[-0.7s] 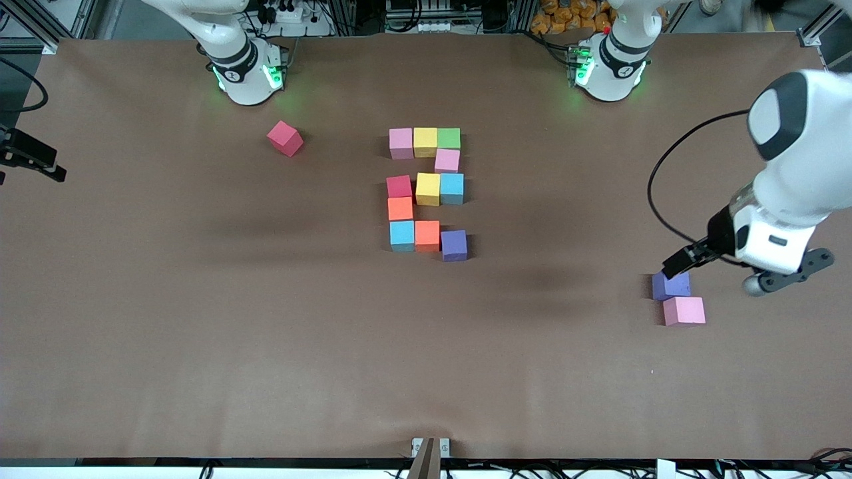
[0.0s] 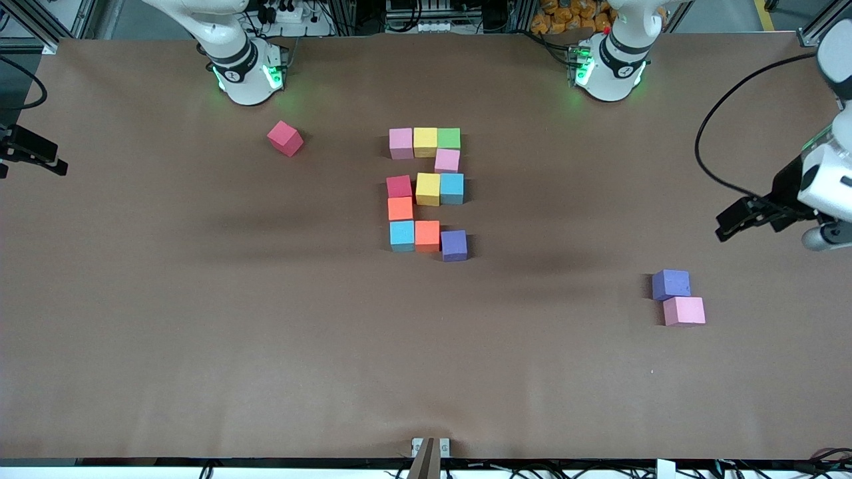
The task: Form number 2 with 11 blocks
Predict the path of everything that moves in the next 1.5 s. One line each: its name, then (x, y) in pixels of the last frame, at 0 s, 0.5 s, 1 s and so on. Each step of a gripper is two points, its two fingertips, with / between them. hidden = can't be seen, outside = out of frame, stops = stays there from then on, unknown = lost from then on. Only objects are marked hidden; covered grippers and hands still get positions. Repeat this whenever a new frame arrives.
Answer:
robot's left gripper: (721, 238)/(770, 228) (729, 209)/(783, 200) (724, 201)/(778, 192) (714, 193)/(769, 185)

